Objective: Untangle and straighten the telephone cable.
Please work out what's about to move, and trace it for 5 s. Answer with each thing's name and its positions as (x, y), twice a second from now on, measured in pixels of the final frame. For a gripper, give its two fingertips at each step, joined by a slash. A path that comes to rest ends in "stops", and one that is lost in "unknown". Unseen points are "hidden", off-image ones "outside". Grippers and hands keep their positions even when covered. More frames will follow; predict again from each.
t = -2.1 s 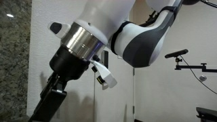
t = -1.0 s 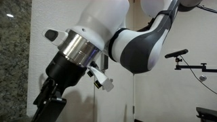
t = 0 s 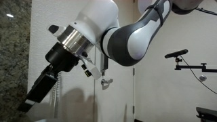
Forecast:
gripper: (34, 89)/(23, 109) (31, 95)/(17, 115) (32, 100)/(18, 120) (32, 102)/(17, 121) (33, 115)/outside (36, 121)/outside outside outside outside outside outside

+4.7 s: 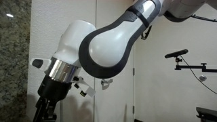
gripper: outside outside outside outside (18, 117)/outside (35, 117)/outside (33, 114)/outside (28, 113)/outside (28, 116)/outside (27, 113)/outside (23, 107)/outside

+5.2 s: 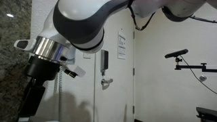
white hair dryer: (49, 121) (49, 121) (49, 121) (49, 121) (49, 121) (43, 119) (32, 115) (28, 115) hidden hidden hidden
gripper: (22, 111)/outside (24, 119)/outside outside outside outside outside outside outside outside outside outside

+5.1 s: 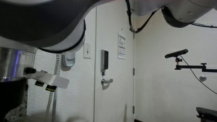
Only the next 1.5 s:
gripper: outside outside (13, 118)/outside (46, 105)/outside

